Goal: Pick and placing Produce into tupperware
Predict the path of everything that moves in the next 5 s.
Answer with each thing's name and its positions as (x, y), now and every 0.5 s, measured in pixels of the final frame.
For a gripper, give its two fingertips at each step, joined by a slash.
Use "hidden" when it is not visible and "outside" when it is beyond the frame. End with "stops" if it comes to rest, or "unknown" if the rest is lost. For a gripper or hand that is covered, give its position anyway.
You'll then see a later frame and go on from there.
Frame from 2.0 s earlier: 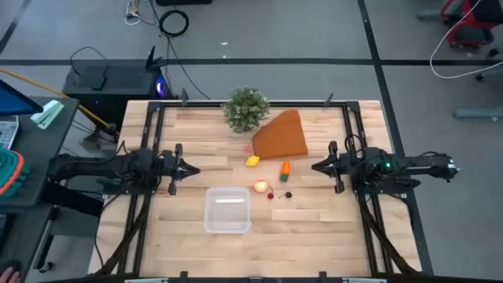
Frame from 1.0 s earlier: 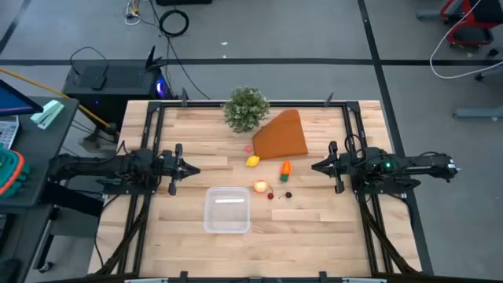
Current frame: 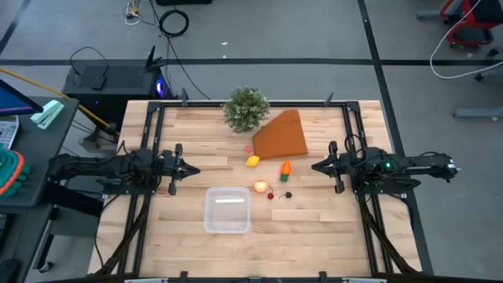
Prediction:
robot's left gripper: (200, 171)/(200, 172) (200, 171)/(200, 173) (200, 171)/(200, 172) (200, 171)/(200, 172) (200, 171)/(200, 173) (200, 171)/(200, 172) (200, 171)/(200, 172) (200, 171)/(200, 173) (200, 170)/(200, 171) (189, 148)/(188, 148) (174, 127)/(174, 127)
robot's right gripper: (311, 168)/(311, 168) (311, 168)/(311, 168) (311, 168)/(311, 168) (311, 168)/(311, 168) (311, 168)/(311, 168) (311, 168)/(311, 168) (311, 168)/(311, 168) (311, 168)/(311, 168) (311, 167)/(311, 167) (319, 156)/(319, 156) (332, 148)/(332, 148)

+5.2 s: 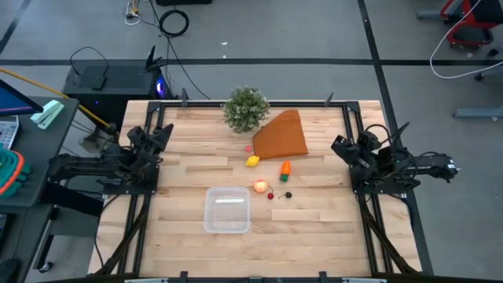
robot's left gripper: (174, 125)/(174, 126) (174, 125)/(174, 125) (174, 125)/(173, 125) (175, 125)/(175, 126) (175, 121)/(175, 122) (181, 108)/(183, 112) (206, 108)/(209, 113) (227, 122)/(229, 127) (238, 139)/(241, 143) (237, 140)/(239, 144) (228, 141)/(230, 146)
robot's right gripper: (332, 146)/(332, 146) (332, 146)/(332, 146) (333, 137)/(333, 137) (333, 131)/(333, 131) (338, 125)/(338, 125) (319, 118)/(319, 118) (303, 115)/(303, 115) (294, 122)/(294, 122) (299, 139)/(300, 138) (301, 160)/(303, 155) (302, 191)/(304, 186)

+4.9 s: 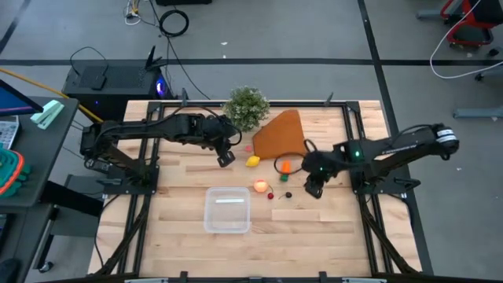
robot's left gripper: (229, 141)/(231, 146) (226, 141)/(228, 145) (225, 142)/(226, 146) (225, 142)/(226, 146) (225, 142)/(226, 146) (225, 142)/(226, 146) (225, 142)/(226, 146) (222, 140)/(224, 144) (203, 123)/(205, 127) (192, 133)/(194, 136) (184, 131)/(187, 135)
robot's right gripper: (303, 187)/(305, 182) (298, 199)/(299, 193) (292, 197)/(292, 190) (289, 199)/(289, 190) (287, 200)/(288, 192) (287, 199)/(287, 194) (287, 198)/(287, 194) (282, 196)/(282, 192) (274, 191)/(274, 187) (258, 177)/(258, 173) (240, 182)/(239, 178)

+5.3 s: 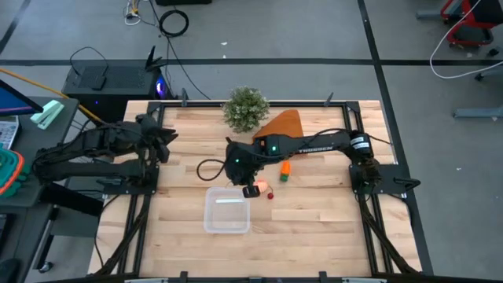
robot's right gripper: (235, 185)/(234, 181) (233, 200)/(232, 196) (226, 207)/(226, 202) (224, 203)/(224, 199) (233, 201)/(232, 197) (234, 206)/(234, 202) (235, 206)/(235, 202) (237, 206)/(237, 202) (235, 208)/(234, 202) (233, 204)/(234, 198) (231, 206)/(231, 199)

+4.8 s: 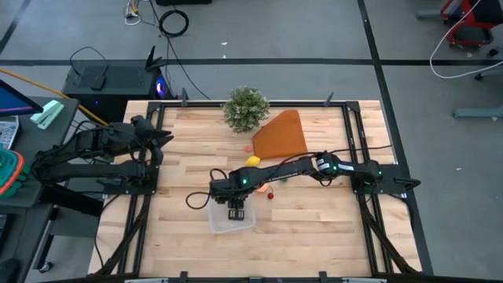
robot's right gripper: (233, 204)/(234, 198) (231, 199)/(232, 192) (265, 178)/(267, 172) (281, 170)/(288, 168) (277, 166)/(293, 165) (277, 168)/(292, 168) (278, 168)/(292, 169) (279, 168)/(291, 169) (277, 168)/(288, 169) stops

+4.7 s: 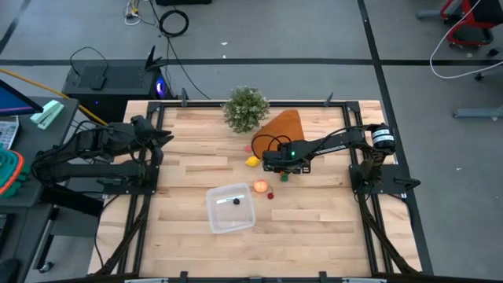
toy carrot: (284, 171) (275, 171) (266, 172) (245, 193) (224, 197) (212, 205) (220, 208) (226, 209) (231, 211) stops
robot's right gripper: (279, 169)/(286, 169) (277, 170)/(284, 170) (260, 170)/(267, 169) (240, 190)/(245, 187) (219, 196)/(224, 194) (207, 205)/(210, 201) (217, 211)/(219, 205) (224, 213)/(225, 205) (230, 215)/(230, 208) stops

